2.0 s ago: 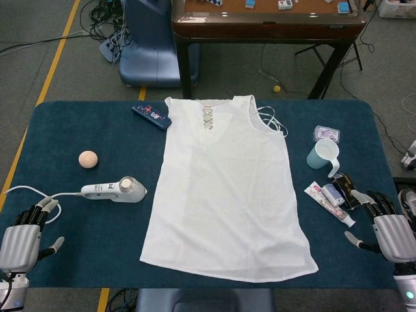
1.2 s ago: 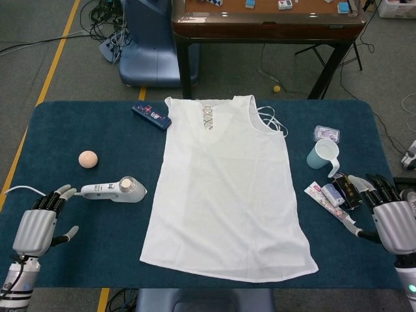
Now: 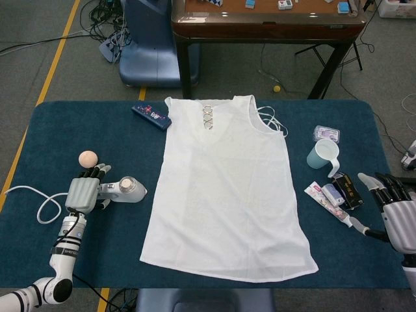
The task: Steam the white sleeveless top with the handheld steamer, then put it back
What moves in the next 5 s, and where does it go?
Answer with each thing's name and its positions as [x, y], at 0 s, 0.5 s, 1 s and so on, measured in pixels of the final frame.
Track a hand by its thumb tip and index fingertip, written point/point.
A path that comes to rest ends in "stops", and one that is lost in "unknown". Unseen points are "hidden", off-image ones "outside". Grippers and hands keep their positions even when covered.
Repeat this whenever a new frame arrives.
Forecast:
white handheld steamer: [116, 190] [116, 190] [116, 189] [118, 190] [120, 188] [129, 185] [155, 197] [176, 202] [186, 202] [191, 203] [195, 207]
left robot hand: [109, 200]/[110, 166] [103, 196]/[105, 169] [105, 195]/[106, 174] [108, 196]/[110, 177] [110, 195]/[112, 176] [120, 193]/[119, 173] [143, 202]/[146, 181] [169, 207]/[169, 186] [181, 206]/[182, 187] [185, 207]/[188, 188] [189, 211]/[192, 192]
right robot hand: [350, 218]/[358, 174] [352, 218]/[361, 174] [353, 218]/[361, 174] [353, 219]/[362, 175] [347, 222]/[353, 178] [322, 226]/[314, 190] [285, 238]/[266, 212] [259, 260]/[237, 230] [251, 267]/[228, 236] [249, 267]/[227, 237] [251, 270]/[229, 240]

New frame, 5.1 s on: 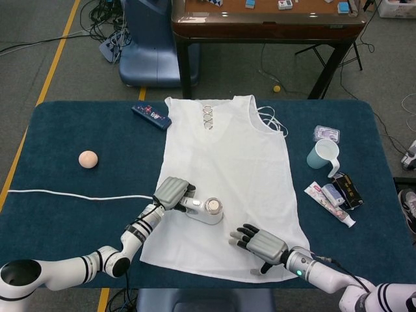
white handheld steamer: [196, 208] [183, 192] [167, 190] [190, 207] [197, 205] [187, 193] [173, 185] [160, 187] [152, 209] [154, 217] [142, 206]
left robot hand: [189, 212]/[193, 192] [179, 197]/[180, 177] [162, 195]/[164, 175] [184, 211]/[188, 191] [191, 210]/[196, 190] [183, 198]/[185, 179] [169, 190]/[170, 172] [155, 193]/[157, 174] [146, 215]/[148, 194] [148, 223]/[152, 203] [137, 213]/[139, 193]

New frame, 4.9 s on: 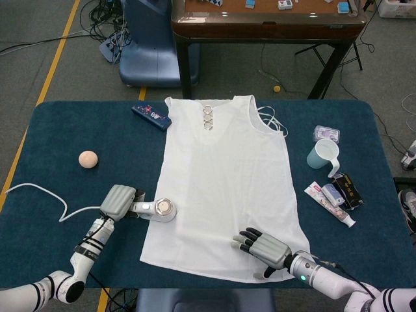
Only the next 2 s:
white handheld steamer: [145, 209] [129, 194] [114, 187] [113, 192] [113, 194]
left robot hand: [140, 216]/[144, 196] [124, 201]/[122, 181] [109, 196]/[104, 176] [107, 200]/[107, 179] [107, 206]/[108, 173]
right robot hand: [254, 275]/[231, 244] [252, 273]/[230, 242] [257, 257]/[236, 219] [269, 244]/[253, 203] [277, 236]/[264, 194]

